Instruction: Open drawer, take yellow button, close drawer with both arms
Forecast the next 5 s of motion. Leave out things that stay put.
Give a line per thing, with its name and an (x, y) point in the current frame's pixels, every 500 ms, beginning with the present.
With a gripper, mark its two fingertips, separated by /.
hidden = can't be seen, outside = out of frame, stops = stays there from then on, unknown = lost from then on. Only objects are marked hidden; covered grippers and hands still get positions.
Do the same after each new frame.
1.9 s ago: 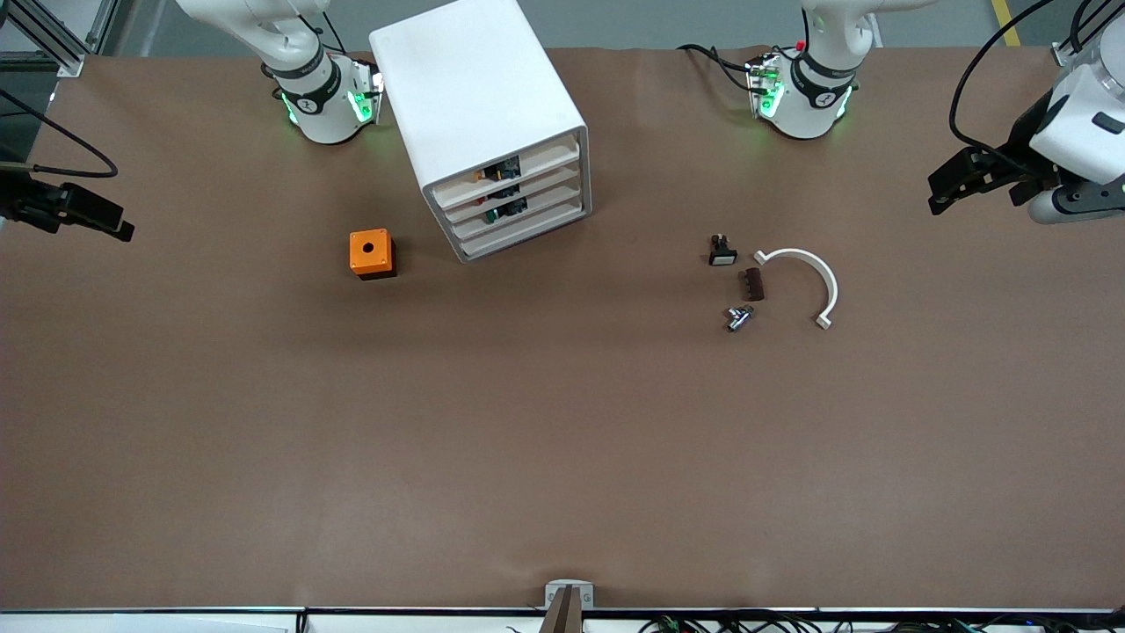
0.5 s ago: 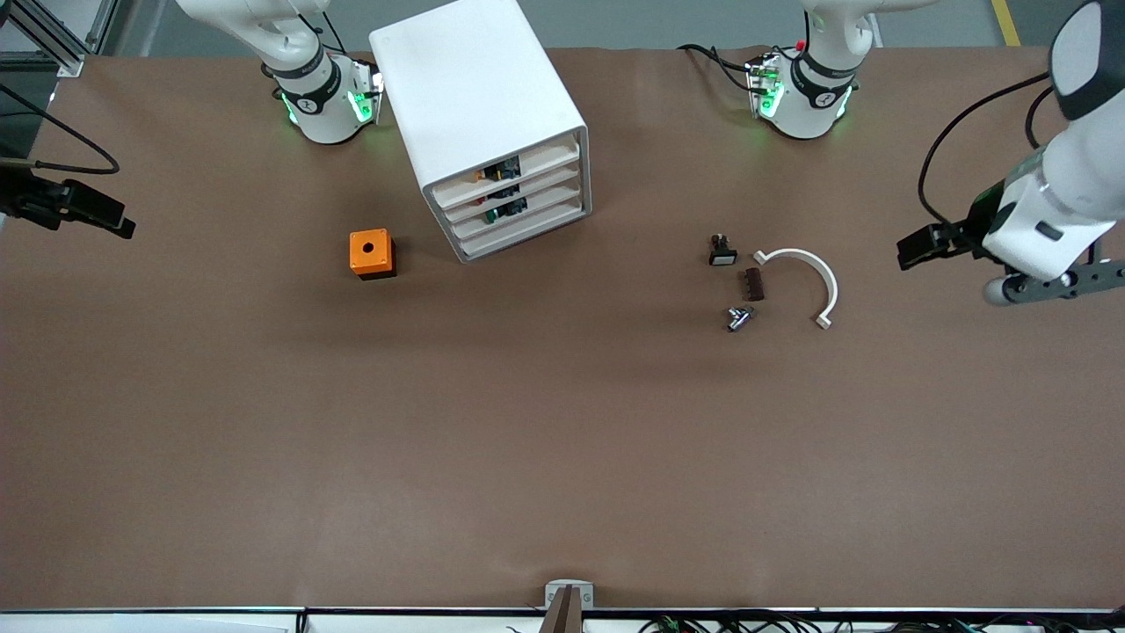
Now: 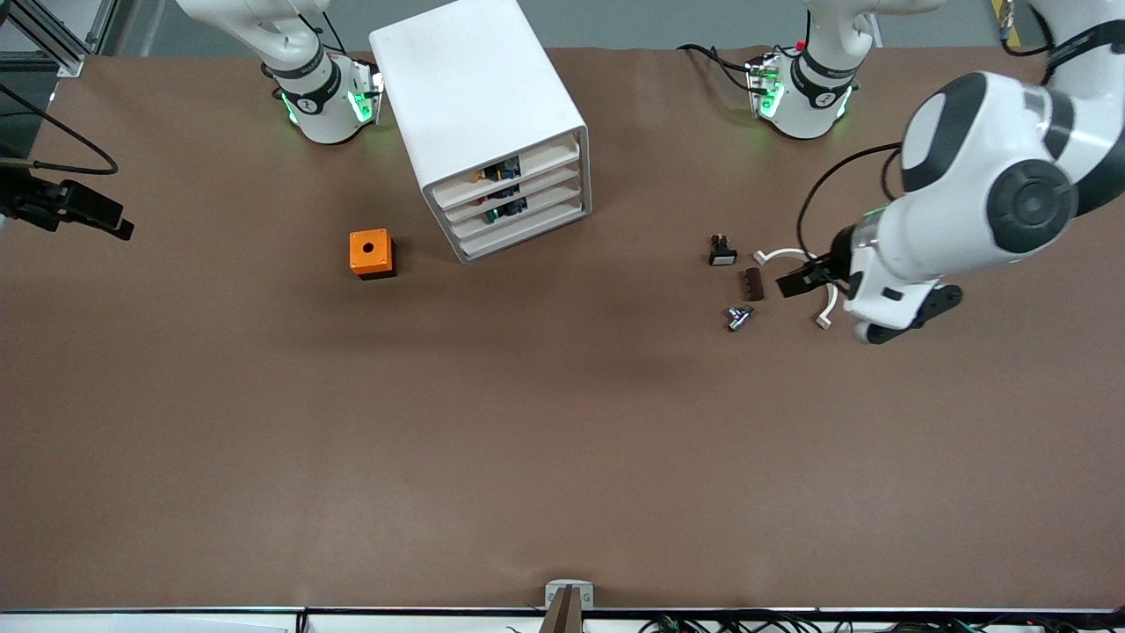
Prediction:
white top drawer: (487, 120) (487, 120) (487, 120) (487, 120) (487, 120) (487, 120) (487, 121) (492, 135) (524, 197) stops
yellow button with black body: (499, 171) (499, 171) (499, 171) (499, 171) (499, 171) (499, 171) (500, 172) (504, 186) (538, 248) stops
robot's left gripper: (785, 283)/(838, 257) (668, 247)/(708, 204) (628, 190)/(646, 135) (611, 166)/(621, 118) (579, 183)/(578, 151) (560, 178)/(558, 154) (551, 168)/(549, 155) (556, 181)/(555, 176) (593, 243)/(592, 236) (610, 275)/(608, 246) (656, 309)/(655, 268)
robot's right gripper: (61, 225)/(129, 233) (63, 224)/(131, 232) (76, 217)/(144, 224) (79, 218)/(147, 225) (96, 217)/(160, 232) (207, 221)/(258, 253) (302, 222)/(341, 264) (384, 222)/(414, 271) (466, 218)/(492, 267) (518, 226)/(539, 273) (533, 226)/(553, 271)

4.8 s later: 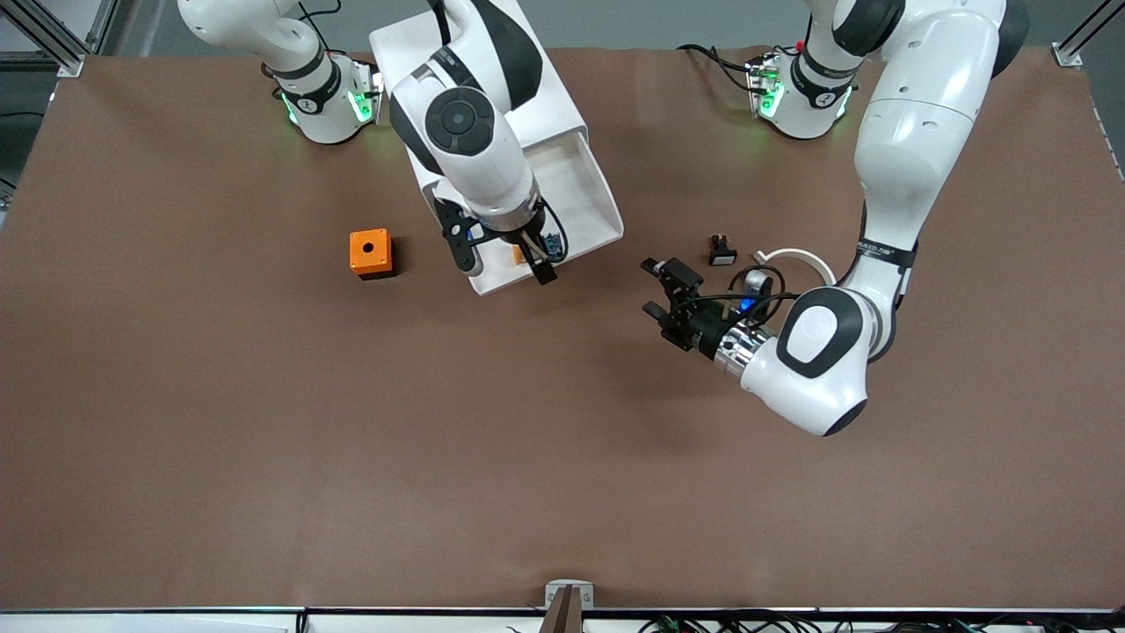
white top drawer: (524, 197) (524, 197) (524, 197) (524, 197) (524, 197) (524, 197) (524, 197) (519, 189) (503, 157) (489, 125) (487, 120)
yellow button with black body: (538, 248) (538, 248) (538, 248) (538, 248) (538, 250) (538, 251) (498, 257) (408, 276) (287, 309) (201, 353) (193, 388)
robot's left gripper: (646, 303)/(644, 264) (673, 317)/(675, 271) (693, 328)/(704, 277) (678, 331)/(698, 282) (637, 329)/(672, 289) (595, 318)/(638, 288) (589, 317)/(632, 289) (548, 289)/(595, 270) (524, 249)/(572, 238) (504, 211)/(551, 201) (498, 199)/(544, 188)
robot's right gripper: (528, 227)/(549, 273) (533, 230)/(551, 272) (533, 233)/(549, 272) (535, 237)/(548, 268) (536, 238)/(547, 265) (538, 242)/(546, 261) (504, 244)/(515, 263) (412, 261)/(427, 279) (280, 302)/(299, 314) (185, 348)/(209, 350) (184, 386)/(206, 384)

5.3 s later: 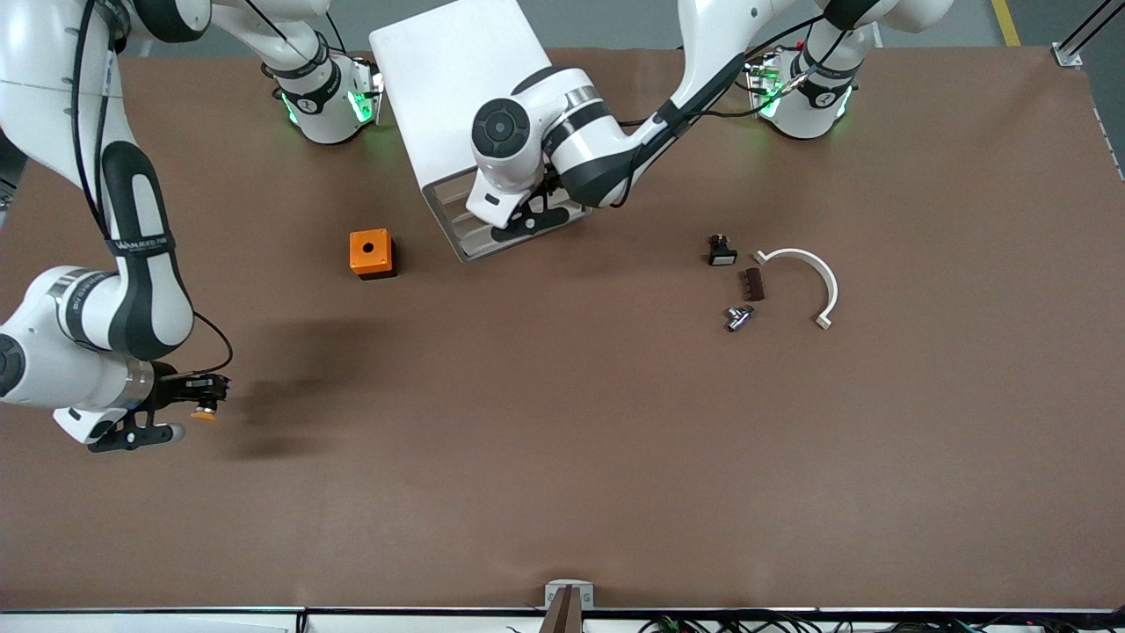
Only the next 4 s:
yellow button with black body: (207, 397) (226, 406) (242, 408) stops
robot's left gripper: (499, 203)/(546, 190) (569, 292)/(616, 267) (665, 353)/(711, 320) (816, 366)/(870, 337) (925, 321)/(991, 300) (974, 256)/(1049, 244) (975, 202)/(1054, 196) (964, 171)/(1041, 166) (961, 182)/(1037, 177)
robot's right gripper: (199, 396)/(219, 393) (219, 405)/(238, 402) (230, 406)/(253, 402) (194, 420)/(242, 412) (141, 393)/(195, 389) (77, 327)/(139, 323) (40, 274)/(106, 273) (48, 245)/(116, 249) (50, 242)/(119, 246)

